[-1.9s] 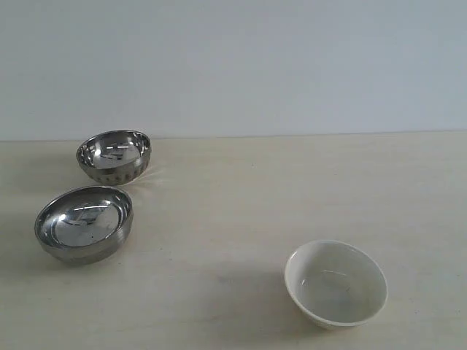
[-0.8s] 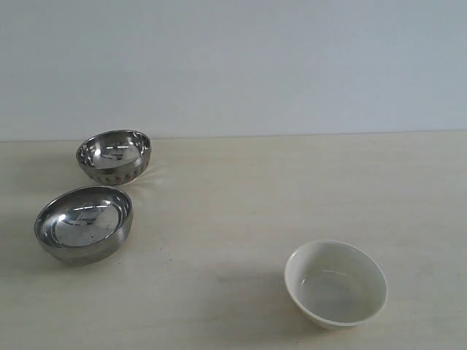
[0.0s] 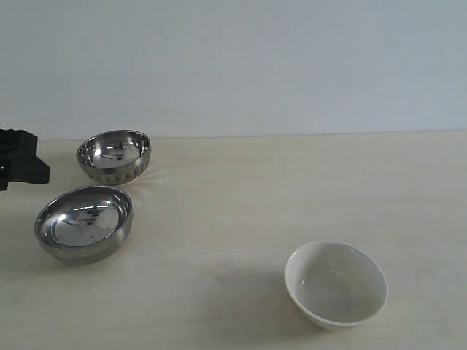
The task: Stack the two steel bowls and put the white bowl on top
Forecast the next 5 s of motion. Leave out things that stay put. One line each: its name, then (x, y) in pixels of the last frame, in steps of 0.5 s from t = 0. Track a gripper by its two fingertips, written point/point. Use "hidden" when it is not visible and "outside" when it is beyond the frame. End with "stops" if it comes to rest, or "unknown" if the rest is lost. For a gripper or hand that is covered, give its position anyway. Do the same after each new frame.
smooth steel bowl: (84, 225) (84, 225) (84, 225) (84, 225) (91, 226) (119, 222) (166, 237) (177, 239) (179, 241) stops
robot's left gripper: (8, 184)/(47, 177) (39, 209)/(78, 200) (27, 219)/(65, 213) (41, 234)/(61, 230) (47, 229)/(50, 228) (92, 214)/(95, 214) (138, 230)/(141, 230) (144, 234)/(147, 234) (144, 242)/(152, 241) (128, 234)/(165, 233) (66, 194)/(107, 191)

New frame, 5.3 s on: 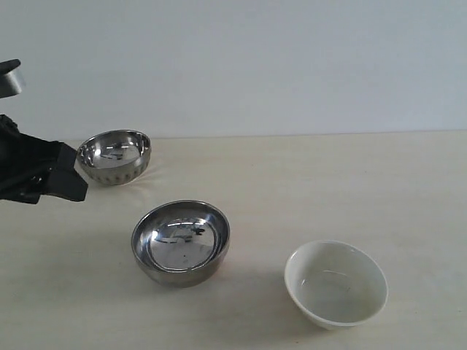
dimpled steel bowl: (114, 157) (114, 157) (114, 157) (114, 157) (114, 157) (114, 157) (114, 157) (114, 157) (118, 146) (125, 126) (134, 133)
robot's left gripper: (41, 197)/(85, 194) (33, 206)/(79, 201) (34, 207)/(80, 201) (35, 208)/(80, 202) (35, 169)/(81, 162) (50, 108)/(90, 102) (64, 140)/(99, 136) (60, 158)/(93, 152) (83, 165)/(89, 163) (78, 142)/(81, 142) (112, 105)/(115, 105)
robot's right gripper: outside outside outside outside outside (399, 68)/(436, 67) (392, 74)/(428, 72) (391, 78)/(427, 75) (389, 79)/(425, 77) (389, 81)/(425, 79) (372, 134)/(405, 133)

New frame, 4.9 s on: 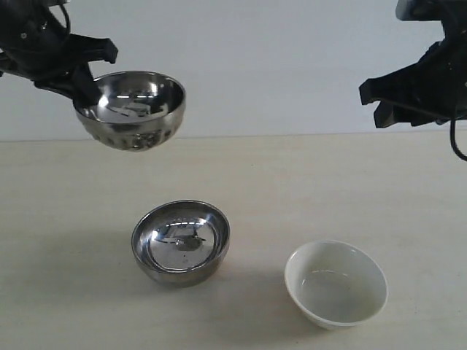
dimpled steel bowl: (130, 111) (153, 220) (178, 233) (182, 232) (182, 238) (181, 238) stops
robot's left gripper: (93, 99)/(96, 99) (118, 196)/(121, 197) (146, 211)/(149, 212) (151, 211)/(153, 211) (142, 214)/(164, 217) (142, 212)/(150, 214) (141, 212)/(143, 212) (142, 210)/(144, 211) (146, 214)/(148, 215) (146, 229)/(148, 230) (138, 212)/(149, 214)
robot's right gripper: (377, 121)/(410, 120) (350, 177)/(381, 177) (338, 192)/(367, 193) (337, 190)/(367, 191) (336, 191)/(365, 192) (333, 190)/(362, 191) (331, 189)/(360, 190) (331, 189)/(359, 191) (331, 193)/(359, 194) stops

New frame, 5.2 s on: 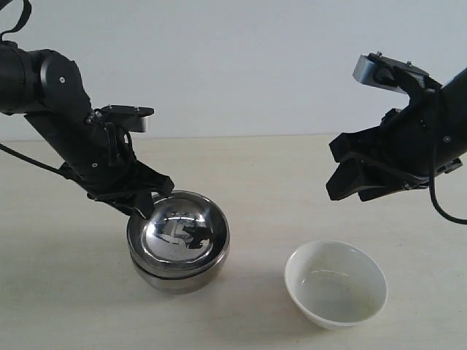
white bowl: (336, 284) (336, 284) (336, 284) (336, 284) (336, 284) (336, 284) (336, 284) (336, 284) (336, 284) (337, 285) (315, 260)
robot's left gripper: (135, 212)/(153, 216) (132, 221)/(150, 225) (124, 202)/(142, 206) (162, 199)/(164, 199) (172, 236)/(174, 237) (174, 250)/(176, 251) (177, 254)/(179, 254) (177, 233)/(179, 234) (160, 147)/(162, 148) (147, 119)/(149, 120) (134, 121)/(137, 121)
robot's right gripper: (328, 193)/(357, 195) (328, 195)/(357, 196) (328, 195)/(357, 196) (328, 194)/(357, 195) (328, 196)/(357, 198) (328, 196)/(357, 198) (328, 196)/(357, 198) (330, 198)/(359, 199) (366, 258)/(397, 258) (360, 283)/(390, 284) (368, 270)/(369, 270)

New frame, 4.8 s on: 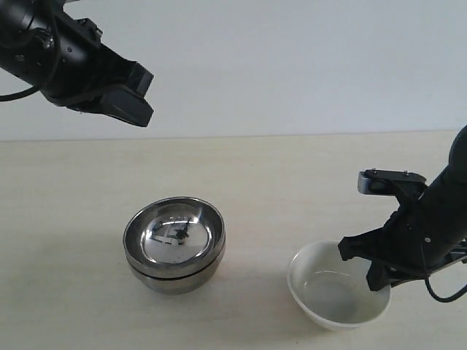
dimpled steel bowl: (174, 241) (174, 241) (174, 241) (174, 241) (172, 244) (172, 246) (179, 245) stops
white bowl: (339, 286) (278, 222) (223, 196) (174, 227) (166, 233) (171, 238) (178, 242) (184, 241) stops
robot's left gripper: (146, 117)/(149, 117) (92, 173)/(94, 173) (87, 199)/(89, 199) (87, 198)/(90, 198) (88, 195)/(91, 195) (88, 195)/(91, 195) (88, 194)/(91, 195) (88, 194)/(91, 194) (89, 193)/(92, 193) (93, 193)/(95, 193) (97, 192)/(99, 192)
robot's right gripper: (373, 287)/(374, 287) (351, 193)/(351, 193) (237, 189)/(238, 189) (211, 213)/(211, 213) (200, 221)/(200, 221) (205, 224)/(207, 224) (195, 225)/(218, 222) (200, 211)/(223, 208) (195, 223)/(195, 223) (201, 238)/(201, 238) (201, 250)/(201, 250)

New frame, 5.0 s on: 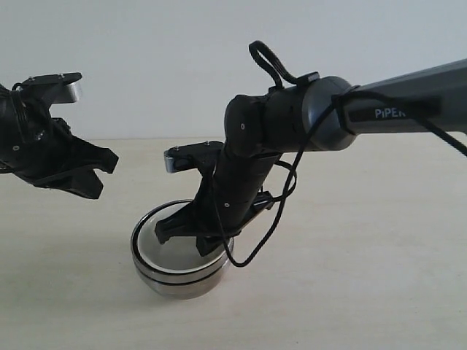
robot's left gripper: (97, 192)/(99, 192) (97, 192)/(99, 192) (84, 161)/(86, 161) outside outside outside outside outside outside outside outside
robot's right gripper: (201, 250)/(201, 250) (190, 251)/(190, 251) (225, 164)/(225, 163) (325, 189)/(325, 188) (388, 217)/(388, 217) (390, 220)/(390, 220) stops

